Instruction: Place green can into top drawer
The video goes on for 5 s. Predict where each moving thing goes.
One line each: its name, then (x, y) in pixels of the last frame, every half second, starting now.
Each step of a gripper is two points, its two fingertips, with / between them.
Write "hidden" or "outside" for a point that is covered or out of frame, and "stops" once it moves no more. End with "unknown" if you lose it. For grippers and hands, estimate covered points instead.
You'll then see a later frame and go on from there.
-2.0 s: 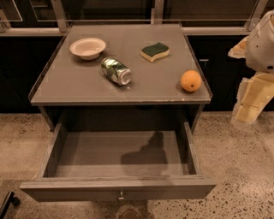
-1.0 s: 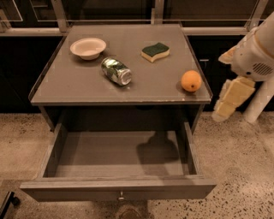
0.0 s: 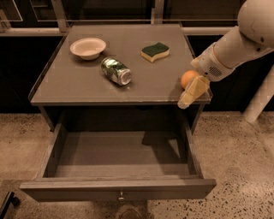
robot gripper with yellow fingers: (182, 106)/(192, 62) (169, 92)/(178, 49) (151, 80)/(156, 37) (137, 86)/(140, 48) (123, 91)/(125, 59) (116, 87)/(119, 55) (108, 83)/(113, 51) (109, 84)/(114, 52) (111, 86)/(117, 54) (113, 87)/(120, 56) (115, 85)/(121, 59)

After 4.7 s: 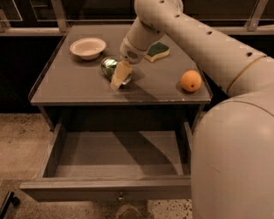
green can: (116, 71) (114, 71) (112, 70) (114, 68) (118, 68) (130, 79) (142, 90) (149, 108) (150, 119) (151, 130) (153, 139)
robot gripper with yellow fingers: (114, 87)/(121, 57) (115, 84)/(121, 60) (116, 82)/(121, 63) (119, 81)/(124, 62) (126, 83)/(131, 60) (137, 97)/(142, 71) (148, 112)/(154, 82) (154, 129)/(160, 99) (154, 140)/(161, 113) (155, 150)/(162, 125) (156, 157)/(164, 134)

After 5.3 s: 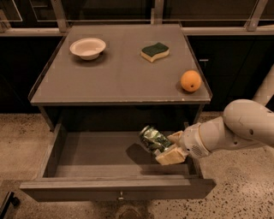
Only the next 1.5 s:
green can: (157, 142) (162, 148) (163, 150) (162, 150)
robot gripper with yellow fingers: (158, 160)/(167, 138) (163, 164)/(172, 145) (164, 166)/(173, 148) (164, 167)/(173, 148)

